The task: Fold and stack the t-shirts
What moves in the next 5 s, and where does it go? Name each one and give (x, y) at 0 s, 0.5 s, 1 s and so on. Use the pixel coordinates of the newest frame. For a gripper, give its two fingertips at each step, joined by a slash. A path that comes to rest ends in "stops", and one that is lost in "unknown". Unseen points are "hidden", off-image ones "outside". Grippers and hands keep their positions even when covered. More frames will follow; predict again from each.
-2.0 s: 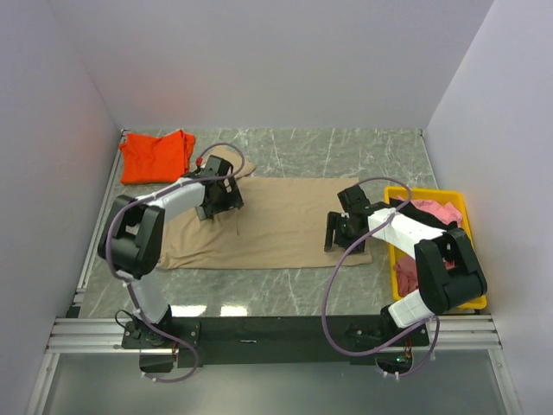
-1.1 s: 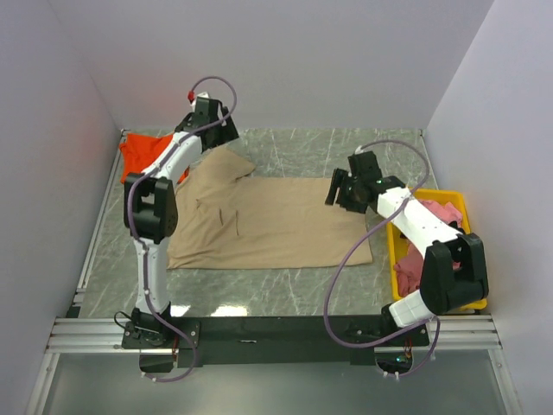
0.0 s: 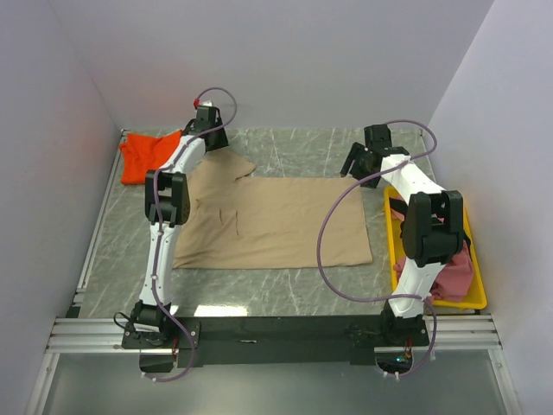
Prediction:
robot's left gripper: (213, 148)/(225, 145) (220, 149)/(220, 149) (217, 149)/(217, 149) (218, 149)/(218, 149) (218, 149)/(218, 149) (213, 163)/(213, 163) (203, 189)/(203, 189) (191, 207)/(191, 207) (185, 202)/(185, 202) (187, 175)/(187, 175) (185, 192)/(185, 192)
robot's right gripper: (343, 176)/(360, 184) (344, 178)/(362, 187) (346, 166)/(362, 174) (352, 178)/(362, 182) (357, 182)/(357, 182) (357, 188)/(357, 188) (360, 192)/(360, 192) (365, 191)/(365, 191) (366, 181)/(366, 181) (362, 167)/(362, 167) (365, 184)/(365, 184)

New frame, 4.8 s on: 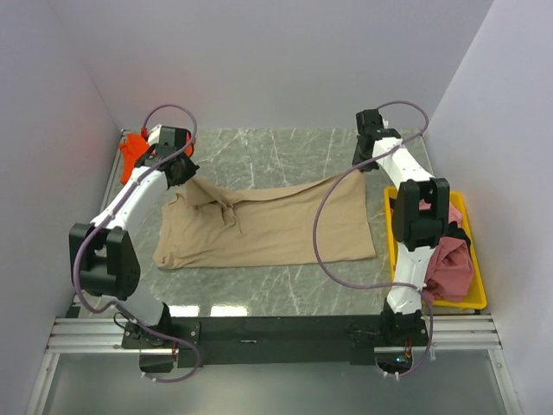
tan t-shirt: (266, 224) (266, 229) (265, 233) (265, 233) (265, 233) (268, 230) (280, 220) (277, 225) stops
robot's left gripper: (190, 174)/(190, 174) (182, 212)/(182, 212) (180, 244)/(180, 244) (167, 269)/(187, 247) (182, 235)/(202, 214) (202, 221)/(222, 204) (259, 155)/(279, 145) (257, 145)/(276, 135) (249, 124)/(270, 112) (236, 238)/(260, 228) (237, 310)/(257, 300)
robot's right gripper: (363, 170)/(363, 170) (366, 189)/(366, 189) (368, 203)/(368, 203) (362, 209)/(377, 213) (328, 200)/(350, 205) (324, 221)/(346, 227) (281, 281)/(302, 277) (270, 306)/(289, 297) (281, 269)/(304, 264) (307, 297)/(331, 296) (308, 308)/(329, 309)

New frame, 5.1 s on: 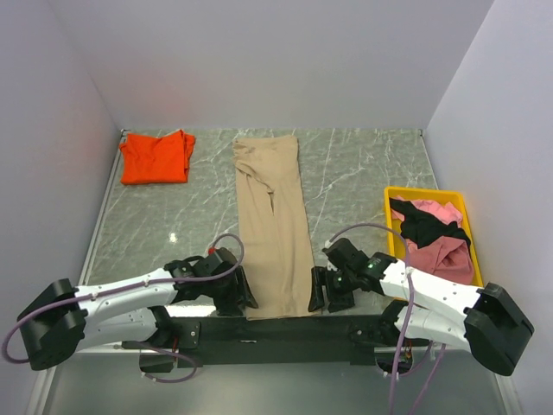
tan t-shirt: (276, 227) (275, 226) (274, 225) (272, 205) (272, 195) (271, 192) (271, 192) (271, 192) (271, 192) (273, 204) (274, 213)
robot's left gripper: (241, 313)/(257, 305) (251, 312)/(251, 312) (256, 302)/(256, 302) (254, 246)/(254, 246) (247, 207)/(247, 207) (246, 199)/(246, 199) (232, 202)/(253, 186) (230, 247)/(253, 233) (241, 250)/(250, 244) (248, 247)/(248, 247) (250, 286)/(250, 286)
robot's right gripper: (309, 310)/(327, 311) (316, 313)/(318, 313) (311, 297)/(311, 297) (301, 231)/(301, 231) (298, 197)/(298, 197) (294, 191)/(294, 191) (288, 187)/(307, 190) (299, 224)/(316, 227) (303, 231)/(312, 233) (307, 238)/(307, 238) (314, 278)/(314, 278)

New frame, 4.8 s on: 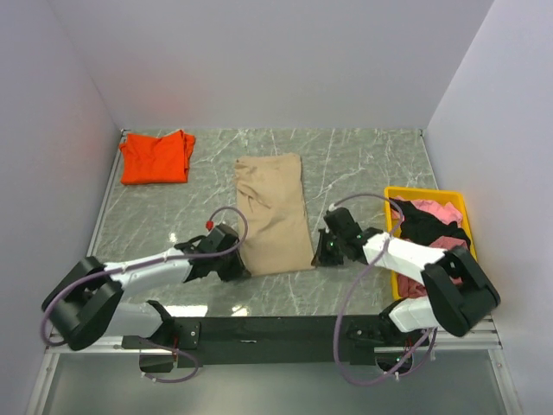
tan t-shirt: (274, 215) (275, 211) (276, 203) (274, 194) (271, 191) stops
robot's left gripper: (249, 274)/(249, 274) (256, 270)/(256, 270) (243, 211)/(243, 211) (242, 172)/(242, 172) (241, 166)/(241, 166) (230, 172)/(251, 159) (246, 194)/(265, 181) (243, 207)/(262, 194) (223, 188)/(245, 175) (229, 199)/(246, 191) (244, 191)/(249, 190)
robot's right gripper: (312, 263)/(312, 263) (314, 253)/(314, 253) (313, 199)/(313, 199) (308, 165)/(308, 165) (300, 161)/(300, 161) (287, 157)/(306, 163) (276, 190)/(291, 198) (281, 201)/(296, 210) (307, 174)/(327, 178) (335, 191)/(359, 197) (340, 192)/(364, 199)

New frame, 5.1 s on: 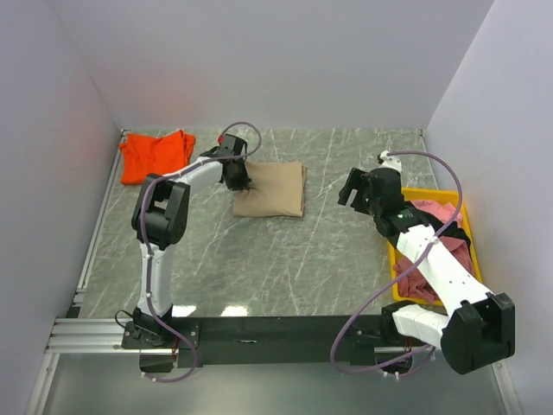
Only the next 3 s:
tan t-shirt: (270, 189) (237, 184) (190, 161) (167, 150) (144, 148) (142, 153) (141, 156)
robot's left gripper: (246, 188)/(246, 188) (211, 175)/(211, 175) (167, 144)/(168, 144) (148, 124)/(149, 124) (110, 145)/(134, 138) (114, 136)/(140, 121) (195, 193)/(222, 181)

